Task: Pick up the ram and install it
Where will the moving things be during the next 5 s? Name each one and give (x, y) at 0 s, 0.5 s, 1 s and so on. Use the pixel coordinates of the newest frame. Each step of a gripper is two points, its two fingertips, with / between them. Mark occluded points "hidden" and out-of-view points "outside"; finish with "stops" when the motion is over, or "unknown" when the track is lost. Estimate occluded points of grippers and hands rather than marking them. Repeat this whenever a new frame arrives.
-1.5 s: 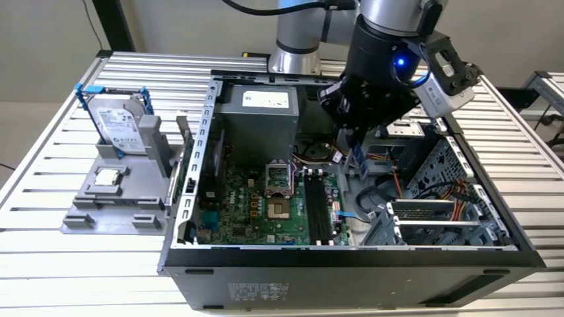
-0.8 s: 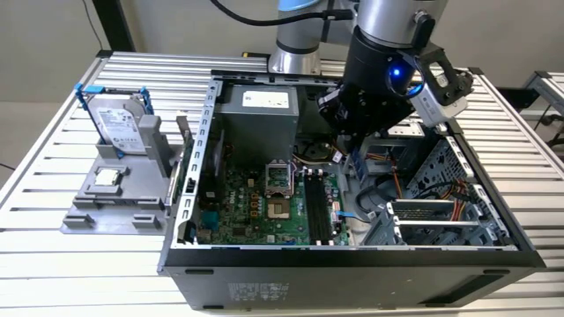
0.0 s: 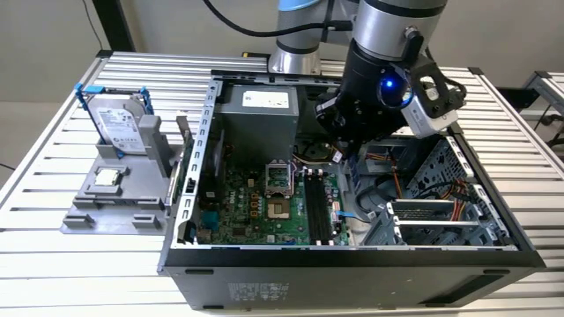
RAM stick: (353, 173) (353, 174) (352, 175) (351, 177) (346, 183) (345, 188) (343, 191) (341, 194) (340, 198) (338, 201) (337, 205)
gripper: (349, 155)/(349, 155) (349, 158)/(349, 158) (349, 158)/(349, 158) (348, 159)/(348, 159) (345, 166)/(345, 166) (344, 169)/(344, 169) (342, 173)/(342, 173) (340, 176)/(340, 176) (339, 180)/(339, 180) (338, 183)/(338, 183) (337, 187)/(337, 187)

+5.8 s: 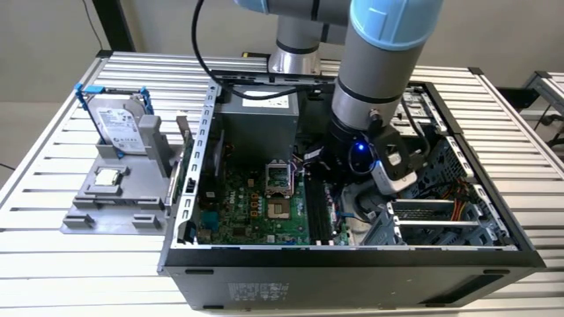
gripper: (335, 193)/(335, 193) (333, 195)/(333, 195) (332, 197)/(332, 197) (331, 199)/(331, 199) (330, 201)/(330, 201) stops

